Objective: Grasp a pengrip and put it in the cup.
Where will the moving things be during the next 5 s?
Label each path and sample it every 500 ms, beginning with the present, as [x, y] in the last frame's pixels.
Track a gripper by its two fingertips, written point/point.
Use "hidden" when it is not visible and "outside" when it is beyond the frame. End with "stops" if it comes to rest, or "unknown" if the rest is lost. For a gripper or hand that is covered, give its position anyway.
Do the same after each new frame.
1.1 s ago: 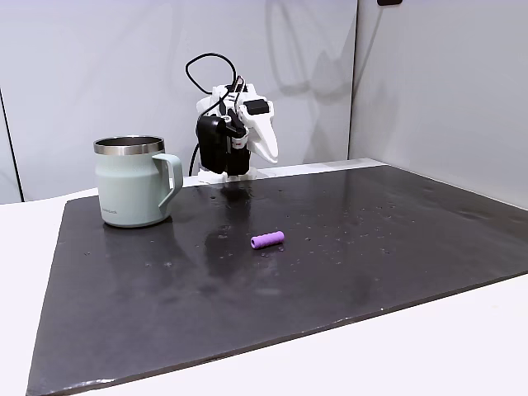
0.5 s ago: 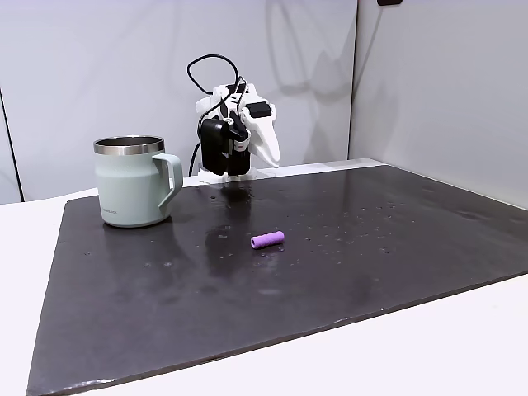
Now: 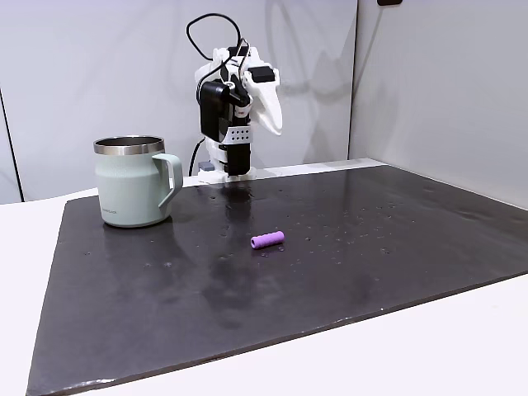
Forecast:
purple pen grip: [267, 240] [267, 240] [267, 240] [267, 240] [267, 240] [265, 238] [255, 201] [239, 142] [224, 83] [172, 74] [141, 68]
white robot gripper: [280, 129]/[278, 134] [276, 113]/[273, 118] [279, 149]/[267, 151] [278, 193]/[259, 191] [271, 233]/[255, 228] [263, 242]/[255, 238] [250, 204]/[247, 202] [234, 143]/[231, 143] [218, 82]/[216, 83] [166, 72]/[167, 72] [134, 66]/[137, 65]

